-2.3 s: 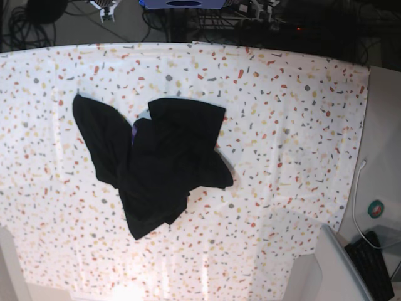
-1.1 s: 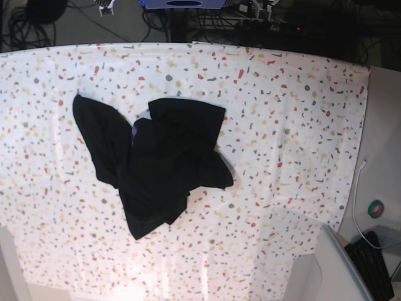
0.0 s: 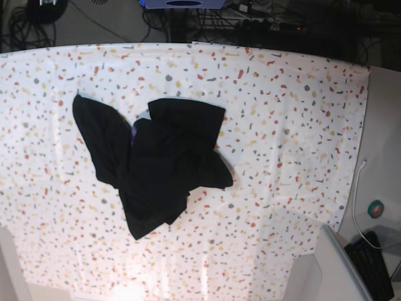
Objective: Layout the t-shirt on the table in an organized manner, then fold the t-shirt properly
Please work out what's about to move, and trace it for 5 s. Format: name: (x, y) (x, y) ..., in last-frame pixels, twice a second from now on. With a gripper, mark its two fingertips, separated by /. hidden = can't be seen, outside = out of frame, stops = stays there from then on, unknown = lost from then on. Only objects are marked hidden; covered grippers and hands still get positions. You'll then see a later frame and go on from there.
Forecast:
black t-shirt: (154, 158) (154, 158) (154, 158) (154, 158) (153, 159) (150, 161) (146, 163) (121, 173) (102, 178) (99, 169) (96, 160)
robot's left gripper: outside (308, 56)/(308, 56) (373, 90)/(359, 96) (382, 99)/(369, 105) (380, 112)/(367, 118) (314, 122)/(313, 122) (296, 134)/(295, 134) (336, 139)/(336, 139) (342, 133)/(342, 133) (334, 138)/(333, 138) (338, 138)/(338, 138)
robot's right gripper: outside (60, 102)/(60, 102) (208, 139)/(177, 161) (236, 158)/(209, 174) (200, 172)/(199, 172) (164, 205)/(164, 205) (79, 200)/(79, 200) (26, 262)/(25, 262) (39, 229)/(38, 229) (9, 132)/(9, 132) (93, 168)/(59, 171)

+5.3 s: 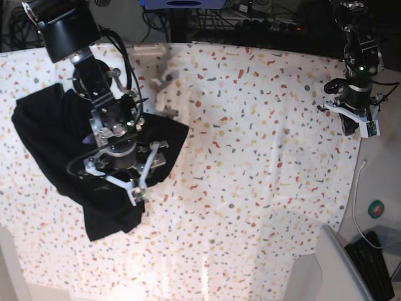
black t-shirt: (94, 155) (93, 155) (91, 153) (86, 149) (80, 145) (80, 145) (80, 145) (96, 144) (155, 133) (145, 226) (144, 242)
robot's left gripper: (349, 133)/(349, 133) (348, 125)/(348, 125) (348, 131)/(348, 131) (315, 138)/(314, 138) (201, 173)/(179, 166) (141, 190)/(117, 184) (140, 166)/(132, 164) (177, 156)/(176, 156) (238, 117)/(237, 117) outside outside
robot's right gripper: (144, 182)/(112, 192) (142, 179)/(131, 185) (96, 158)/(94, 159) (9, 110)/(7, 110) (16, 88)/(14, 88) (15, 91)/(14, 91) (16, 91)/(15, 91) (23, 95)/(22, 95) (59, 116)/(57, 116) (29, 288)/(27, 288) outside

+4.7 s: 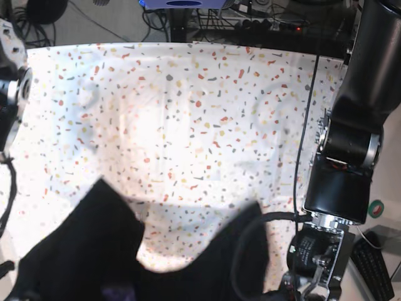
black t-shirt: (141, 263) (147, 228) (152, 193) (154, 185) (154, 184) (154, 184) (155, 184) (179, 177) (177, 177) (171, 177) (172, 176)
robot's left gripper: outside (227, 227)/(226, 227) (218, 139)/(216, 139) (294, 143)/(271, 154) (305, 215)/(281, 216) (280, 222)/(258, 216) (267, 209)/(266, 209) (296, 178)/(295, 178) (307, 165)/(305, 165) (326, 147)/(325, 147) (349, 146)/(334, 150)
robot's right gripper: outside (41, 212)/(40, 212) (50, 141)/(49, 141) (49, 141)/(28, 143) (50, 158)/(28, 159) (50, 157)/(28, 158) (49, 157)/(28, 158) (115, 184)/(104, 190) (113, 194)/(113, 194) (88, 190)/(88, 190) (91, 200)/(75, 203)

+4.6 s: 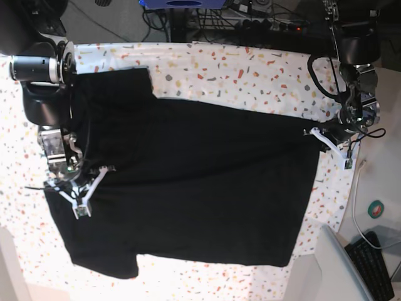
black t-shirt: (172, 177) (172, 176) (172, 175) (172, 175) (172, 175) (172, 174) (173, 172) (174, 170) (174, 167) (177, 161) (179, 155)
robot's left gripper: (325, 147)/(324, 147) (358, 151)/(343, 157) (346, 116)/(334, 123) (335, 128)/(325, 136) (319, 133)/(319, 133) (325, 131)/(325, 131) (315, 132)/(315, 133) (319, 131)/(319, 132) (319, 129)/(318, 130) (329, 115)/(328, 115) (328, 93)/(328, 94)
robot's right gripper: (88, 190)/(88, 190) (88, 194)/(71, 197) (68, 153)/(52, 150) (58, 133)/(43, 129) (61, 106)/(45, 97) (105, 91)/(105, 91) (152, 79)/(152, 79) (82, 93)/(64, 89) (100, 83)/(84, 80) (69, 84)/(69, 84) (62, 77)/(62, 77)

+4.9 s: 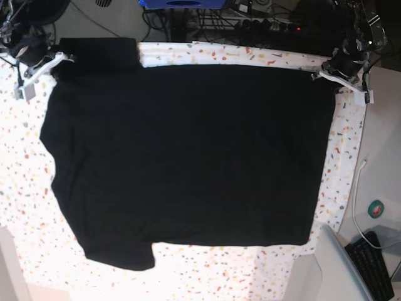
black t-shirt: (179, 150) (179, 172) (177, 185) (175, 187) (175, 187) (175, 187) (175, 187) (175, 187) (176, 187) (176, 193) (175, 205)
robot's left gripper: (329, 93)/(329, 94) (328, 122)/(328, 122) (320, 144)/(319, 145) (318, 154)/(317, 155) (317, 161)/(317, 161) (341, 159)/(329, 172) (334, 127)/(324, 141) (323, 139)/(322, 141) (323, 139)/(323, 140) (323, 139)/(323, 140) (339, 210)/(338, 212)
robot's right gripper: (63, 78)/(62, 78) (62, 121)/(61, 121) (60, 164)/(59, 164) (69, 178)/(68, 178) (69, 176)/(68, 175) (52, 182)/(34, 176) (40, 128)/(28, 118) (44, 123)/(34, 111) (48, 140)/(42, 126) (46, 134)/(45, 133) (27, 210)/(26, 209)

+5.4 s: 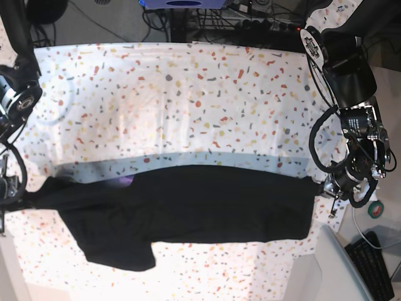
black t-shirt: (172, 211) (168, 185) (168, 146) (173, 134) (175, 128) (174, 127) (174, 127) (174, 127) (174, 127) (176, 127) (180, 125)
robot's left gripper: (326, 194)/(325, 196) (327, 135)/(327, 136) (327, 102)/(326, 103) (339, 85)/(338, 86) (345, 76)/(339, 91) (379, 115)/(374, 132) (347, 144)/(342, 147) (352, 145)/(347, 148) (350, 136)/(346, 139) stops
robot's right gripper: (29, 206)/(29, 204) (26, 133)/(26, 131) (26, 91)/(26, 89) (29, 77)/(29, 76) (32, 82)/(32, 68) (7, 143)/(2, 126) (57, 178)/(42, 171) (57, 173)/(41, 167) (55, 171)/(54, 171) (63, 171)/(62, 170) (76, 138)/(75, 138)

